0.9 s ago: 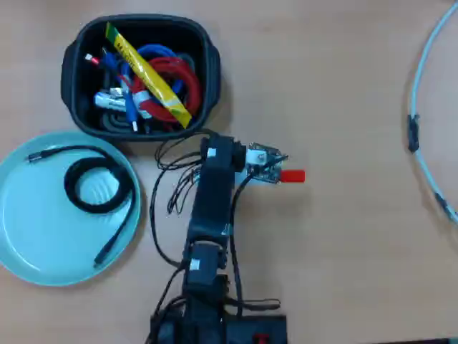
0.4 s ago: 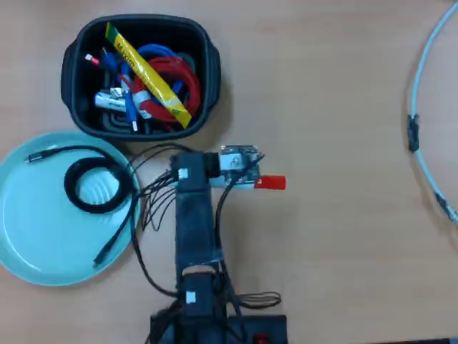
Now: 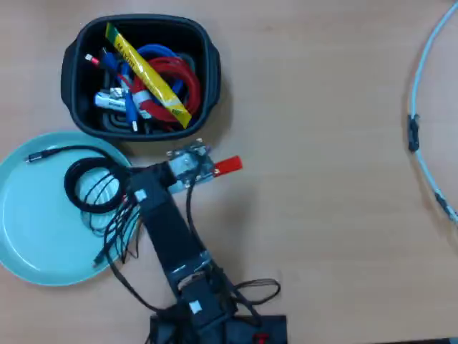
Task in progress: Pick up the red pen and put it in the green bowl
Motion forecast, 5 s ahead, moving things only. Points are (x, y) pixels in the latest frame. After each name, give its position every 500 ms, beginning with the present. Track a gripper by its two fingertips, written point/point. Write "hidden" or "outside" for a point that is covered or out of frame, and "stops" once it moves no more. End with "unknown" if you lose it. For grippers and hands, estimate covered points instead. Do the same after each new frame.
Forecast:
white marker pen with red cap: (182, 181) (138, 201) (99, 202) (72, 206) (60, 210) (53, 212) (43, 204) stops
gripper: (154, 197)/(155, 200) (111, 222)/(113, 224) (70, 222)/(72, 225) (41, 225)/(44, 227) (26, 234)/(29, 236) (15, 234)/(18, 236) (7, 228)/(20, 236) (6, 229)/(25, 237) (24, 204)/(43, 215) (142, 161)/(148, 178) (193, 186)/(193, 203)

